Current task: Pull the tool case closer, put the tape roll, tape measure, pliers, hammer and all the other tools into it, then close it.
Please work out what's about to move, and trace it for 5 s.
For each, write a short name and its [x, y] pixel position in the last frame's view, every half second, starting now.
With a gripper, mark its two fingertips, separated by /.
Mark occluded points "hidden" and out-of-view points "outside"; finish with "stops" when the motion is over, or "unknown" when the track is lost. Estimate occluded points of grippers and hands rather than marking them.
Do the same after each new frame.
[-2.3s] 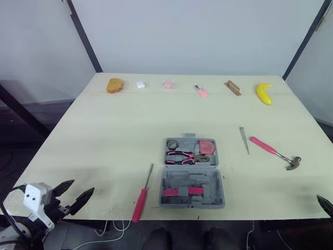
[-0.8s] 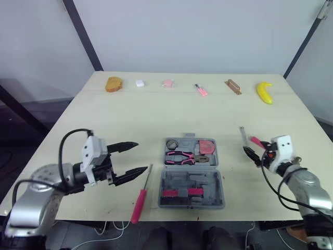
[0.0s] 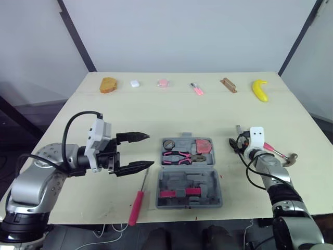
thin clear tester screwdriver: [244, 140] [240, 137] [238, 133] [218, 148] [198, 163] [182, 174] stops
left gripper: [150, 136]/[155, 162] [151, 132]/[156, 157] [149, 133]/[154, 158] [144, 141]/[147, 167] [139, 148]/[140, 175] [135, 155]/[134, 183] [137, 158]/[135, 186] [137, 159]/[136, 188] [138, 159]/[136, 188] [138, 159]/[137, 188] [135, 156]/[136, 182]
right gripper: [229, 139]/[247, 135] [238, 137]/[242, 136] [235, 134]/[239, 133] [216, 149]/[219, 147] [197, 164]/[199, 161] [181, 176]/[183, 173] [181, 176]/[182, 172] [183, 176]/[184, 170] [180, 172]/[180, 168] [180, 171]/[181, 169] [182, 164]/[183, 162]

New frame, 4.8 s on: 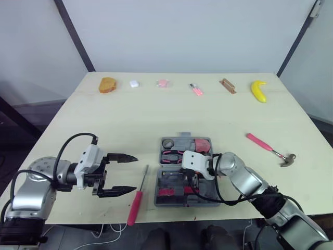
pink-handled claw hammer: [274, 151] [274, 151] [274, 151] [274, 151] [274, 151] [274, 151] [274, 151] [274, 151] [272, 153] [263, 156] [251, 160]
left gripper: [138, 160]/[137, 188] [131, 149]/[136, 172] [98, 162]/[113, 174] [94, 166]/[112, 176] [108, 165]/[126, 177] [122, 164]/[139, 178] [138, 158]/[146, 182] [149, 152]/[151, 183] [152, 150]/[155, 180] [153, 149]/[157, 179] [156, 149]/[158, 179]
right gripper: [180, 172]/[180, 170] [186, 152]/[187, 149] [259, 168]/[271, 162] [285, 172]/[301, 164] [279, 167]/[295, 159] [273, 162]/[289, 154] [273, 161]/[288, 152] [273, 161]/[286, 153] [273, 162]/[281, 157] [267, 166]/[271, 163] [251, 169]/[256, 166]

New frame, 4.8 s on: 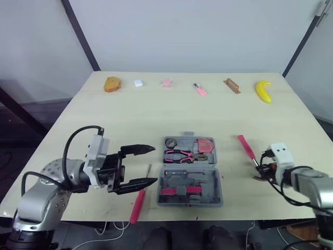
pink-handled claw hammer: [254, 159] [247, 162] [247, 162] [247, 162] [247, 159] [230, 159] [207, 170] [194, 180] [188, 181] stops
left gripper: [156, 148]/[158, 179] [156, 150]/[157, 180] [156, 152]/[157, 181] [156, 150]/[157, 180] [155, 149]/[156, 179] [150, 152]/[148, 182] [142, 158]/[139, 188] [138, 163]/[135, 193] stops
right gripper: [256, 168]/[260, 166] [243, 170]/[250, 167] [244, 167]/[259, 161] [245, 167]/[253, 166] [247, 166]/[251, 163] [234, 165]/[236, 160] [213, 172]/[214, 168] [200, 180]/[201, 176] [195, 182]/[196, 178] [192, 183]/[193, 180] [188, 181]/[188, 179]

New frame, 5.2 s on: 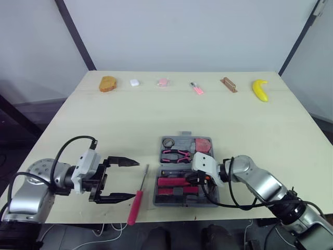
pink-handled screwdriver: [141, 194] [141, 194] [141, 194] [141, 194] [141, 194] [141, 194] [141, 194] [141, 194] [141, 194] [140, 193] [131, 188]
left gripper: [140, 164]/[136, 195] [140, 167]/[136, 198] [132, 161]/[135, 186] [107, 163]/[120, 179] [81, 178]/[98, 189] [98, 180]/[116, 189] [115, 182]/[134, 190] [123, 186]/[144, 192] [133, 185]/[153, 189] [135, 186]/[148, 188] [131, 182]/[138, 183]
right gripper: [185, 180]/[186, 178] [186, 180]/[186, 178] [201, 169]/[202, 167] [244, 174]/[253, 166] [288, 193]/[306, 182] [267, 188]/[278, 170] [245, 183]/[251, 159] [242, 191]/[244, 164] [241, 201]/[241, 170] [238, 198]/[237, 167] [232, 196]/[231, 164]

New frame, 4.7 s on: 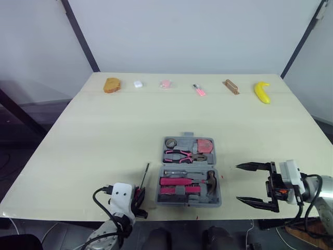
pink-handled screwdriver: [139, 193] [126, 185] [144, 181] [165, 185] [182, 190] [188, 194] [189, 196] [190, 196] stops
left gripper: [136, 186]/[145, 187] [127, 179]/[133, 181] [147, 176]/[150, 182] [168, 180]/[170, 188] [184, 186]/[185, 194] [188, 192]/[190, 199] [190, 193]/[192, 200] [191, 193]/[193, 200] [193, 190]/[195, 199] [196, 186]/[197, 197] [198, 183]/[198, 195]
right gripper: [236, 197]/[236, 166] [229, 194]/[227, 162] [229, 193]/[229, 162] [234, 192]/[235, 162] [241, 195]/[242, 164] [245, 199]/[245, 169] [246, 203]/[246, 172] [246, 202]/[246, 171] stops

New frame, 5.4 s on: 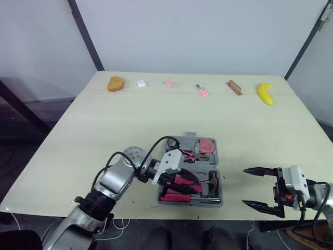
left gripper: [199, 182]/[199, 193] [193, 193]/[193, 195] [193, 185]/[193, 188] [182, 168]/[182, 170] [108, 164]/[123, 175] [111, 161]/[125, 172] [145, 159]/[148, 163] [157, 165]/[157, 167] [162, 165]/[162, 166] [166, 164]/[166, 166] [167, 169]/[167, 170]
right gripper: [242, 201]/[242, 171] [240, 201]/[241, 171] [240, 195]/[243, 167] [245, 187]/[252, 164] [270, 190]/[283, 175] [266, 188]/[278, 173] [235, 166]/[236, 164] [217, 169]/[218, 168] [215, 169]/[215, 167] [213, 168]/[213, 167] [214, 171]/[215, 170]

